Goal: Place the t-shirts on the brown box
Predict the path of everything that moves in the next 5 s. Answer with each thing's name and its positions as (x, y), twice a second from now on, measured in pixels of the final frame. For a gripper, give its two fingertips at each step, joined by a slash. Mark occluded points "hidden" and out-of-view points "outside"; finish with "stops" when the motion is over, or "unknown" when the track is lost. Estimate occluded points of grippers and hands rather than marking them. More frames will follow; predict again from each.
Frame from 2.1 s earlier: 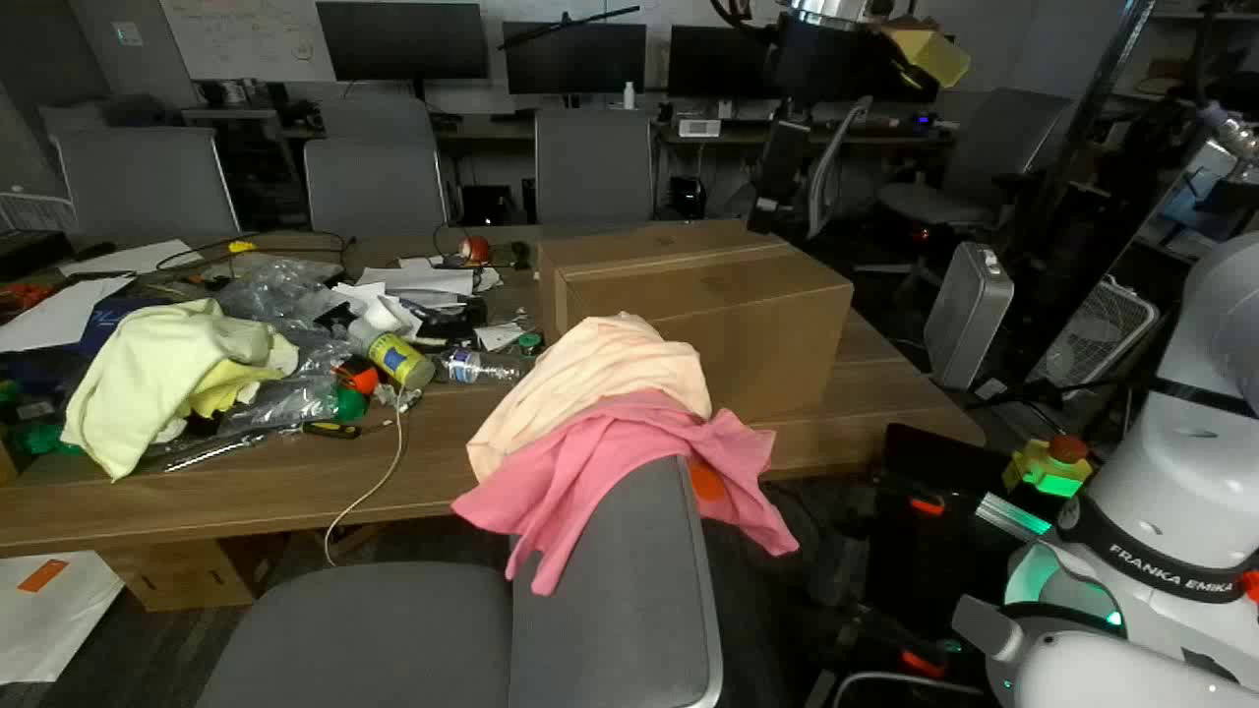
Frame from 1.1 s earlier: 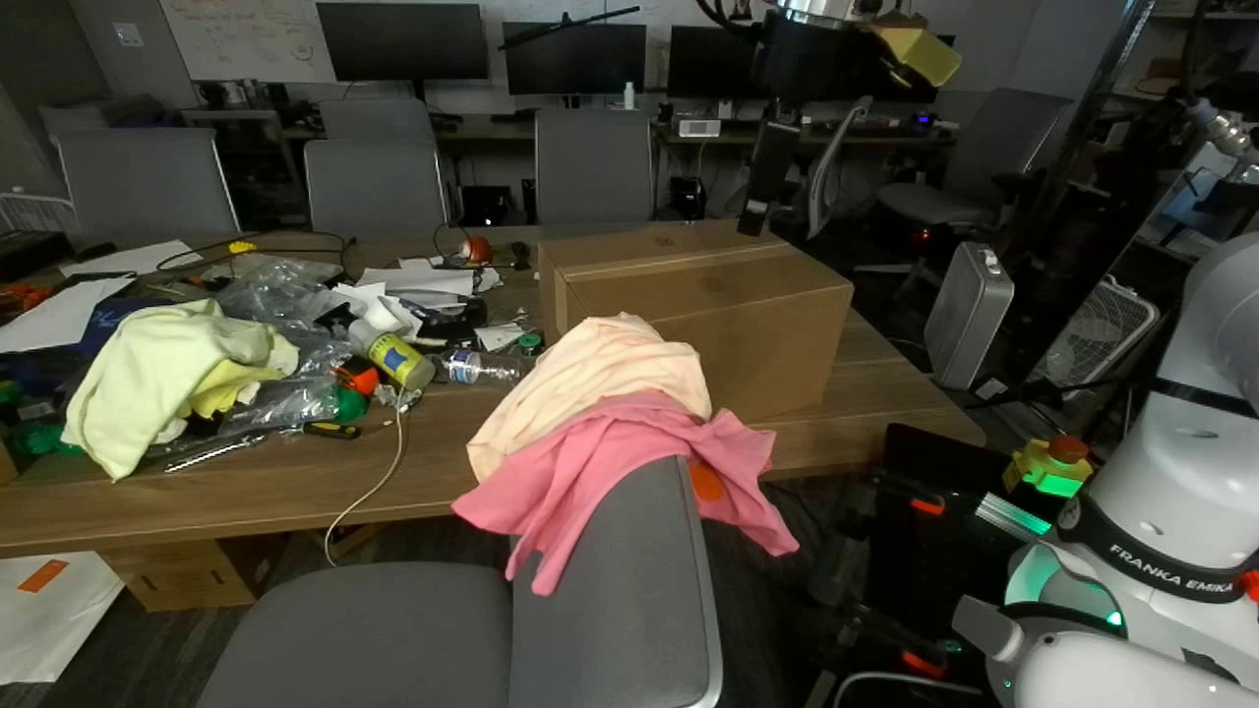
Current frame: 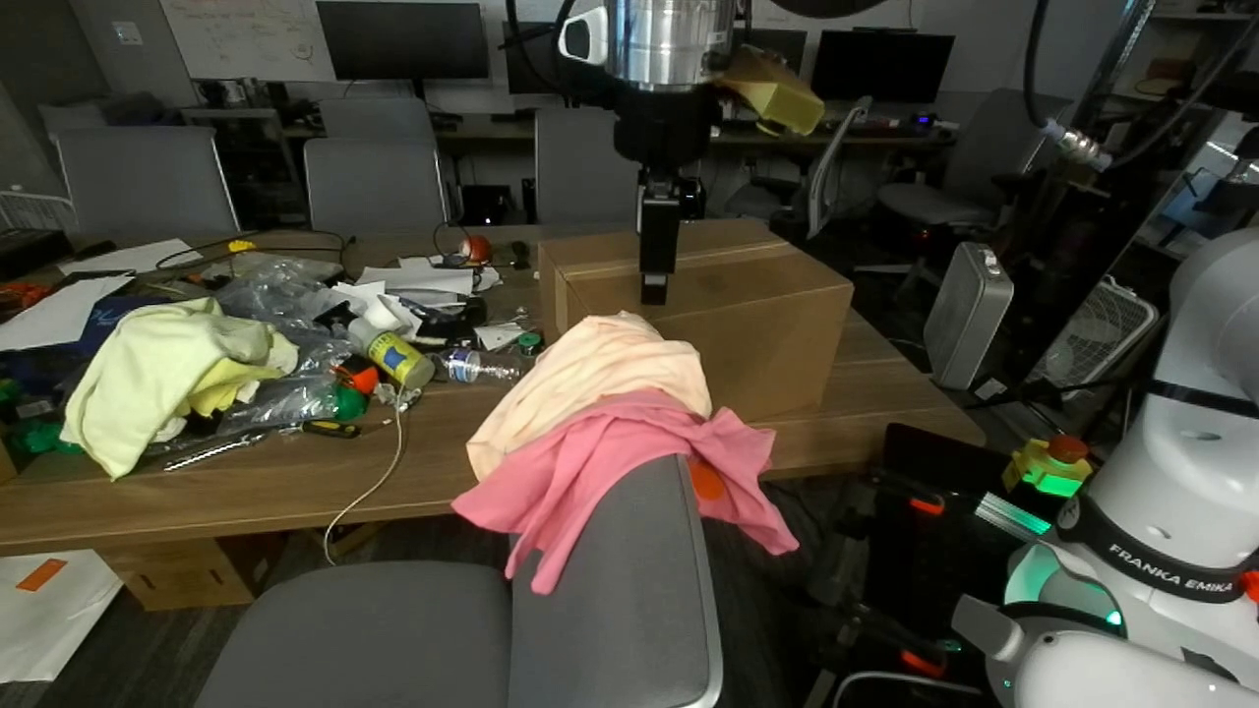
peach t-shirt: (592, 385) (592, 385) (592, 385) (592, 384) (592, 383) (593, 373) (598, 330) (602, 287) (609, 247) (635, 218) (683, 201)
gripper: (653, 252)/(655, 301) (632, 281)/(632, 330) (623, 307)/(623, 356) (616, 320)/(615, 369) (614, 329)/(612, 369) (610, 339)/(609, 351) (609, 329)/(608, 337) (608, 258)/(606, 265) (615, 185)/(611, 192) (645, 148)/(640, 153) (697, 135)/(689, 139)

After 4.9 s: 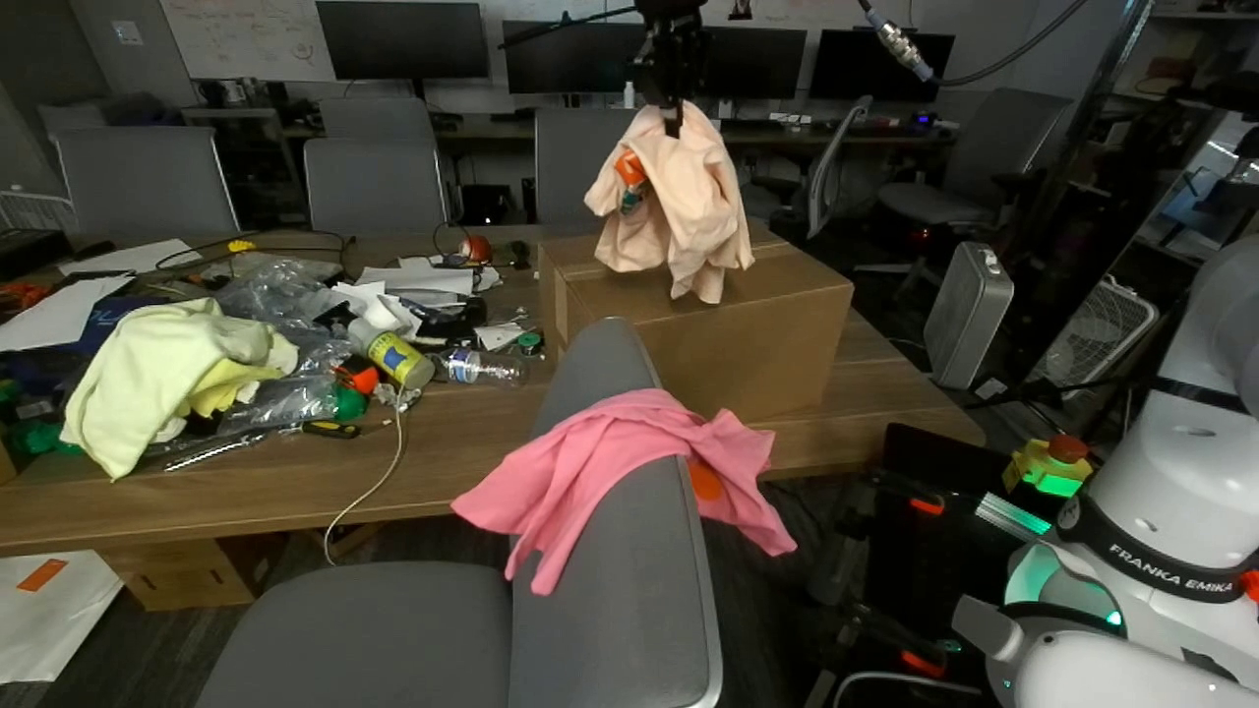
peach t-shirt: (673, 201) (711, 203) (749, 205) (734, 201) (709, 188) (698, 269) stops
gripper: (684, 135)/(677, 140) (728, 137)/(720, 140) (759, 147)/(750, 149) (740, 140)/(731, 140) (726, 114)/(713, 111) (741, 154)/(694, 148) (730, 182)/(670, 185) (715, 208)/(661, 226) (684, 263)/(646, 302) (662, 314)/(636, 362) (644, 345)/(624, 398)

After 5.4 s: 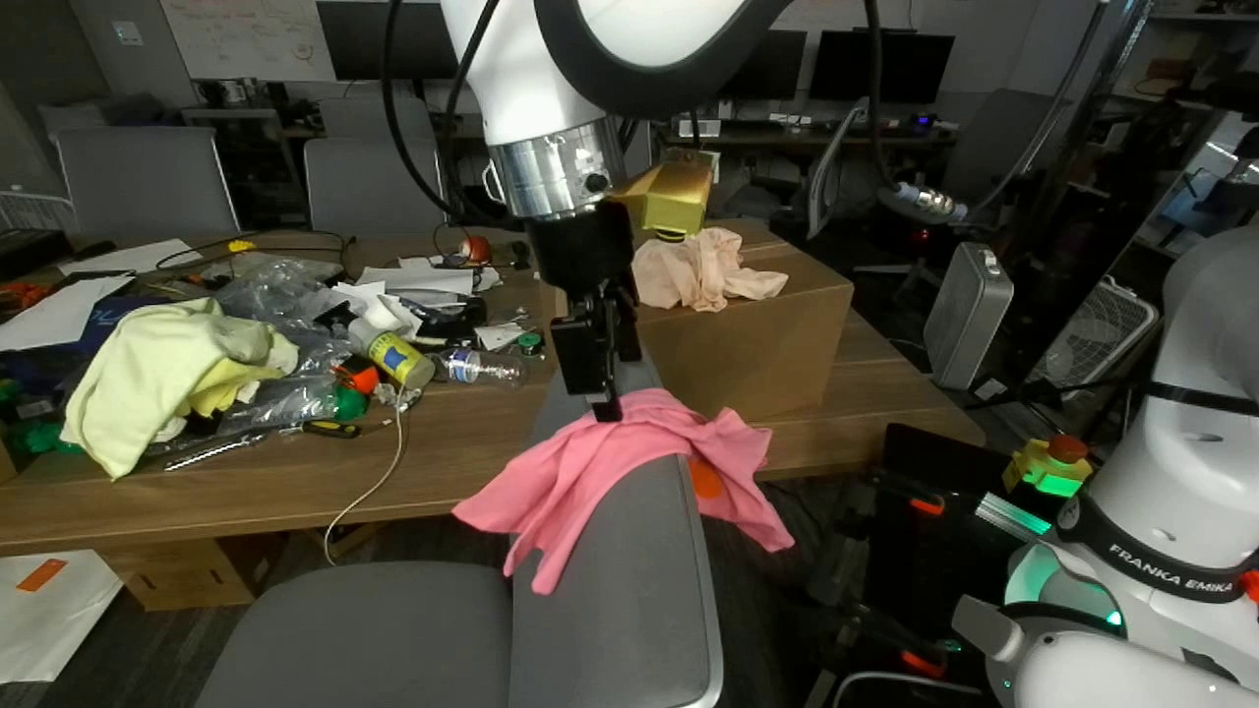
pink t-shirt: (620, 474) (620, 474) (622, 470) (625, 464) (629, 444) (634, 382) (639, 320) (654, 262) (683, 221) (702, 204) (710, 198)
gripper: (630, 360)/(612, 416) (626, 367)/(609, 424) (627, 388)/(610, 446) (621, 405)/(611, 436) (612, 406)/(610, 411) (614, 325)/(611, 330) (622, 255)/(617, 259) (649, 206)/(643, 208) (685, 153)/(679, 154) (718, 130)/(711, 130) (734, 115)/(728, 114)

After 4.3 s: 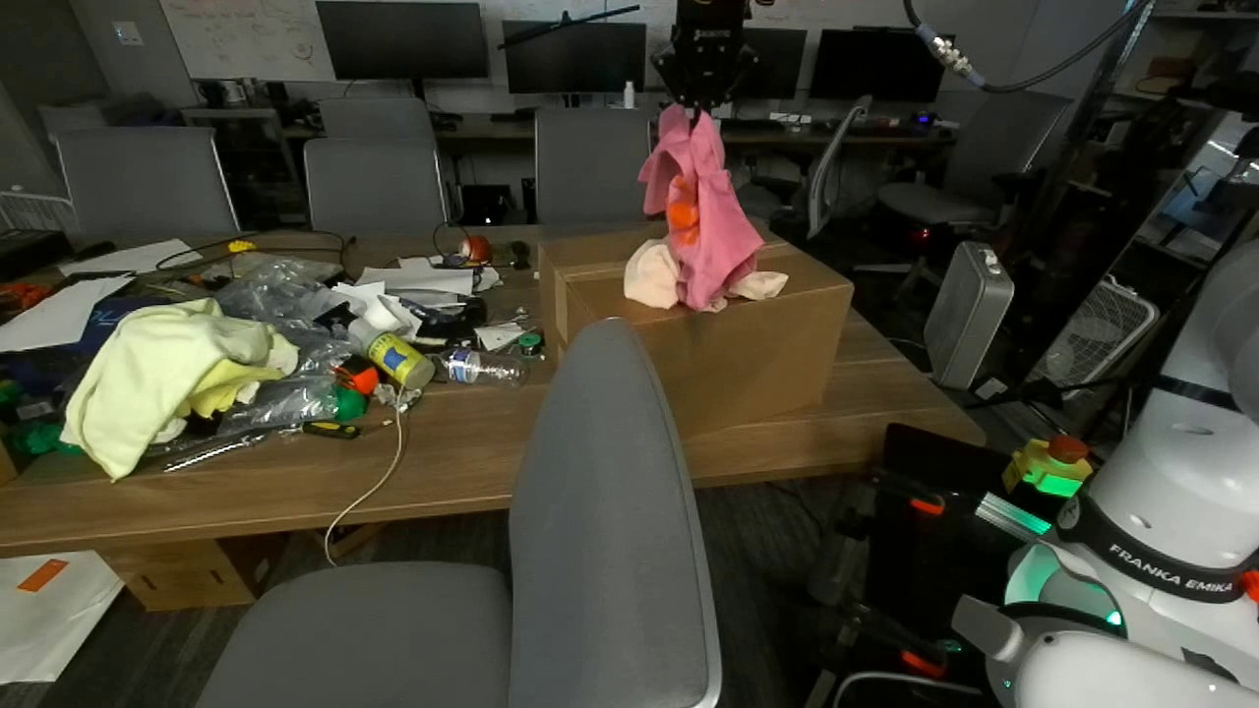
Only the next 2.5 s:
pink t-shirt: (698, 207) (707, 201) (715, 195) (706, 232) (695, 275) (687, 309)
gripper: (702, 138)/(696, 138) (730, 123)/(723, 122) (733, 112)/(726, 110) (746, 139)/(704, 129) (756, 175)/(697, 171) (790, 206)/(745, 222)

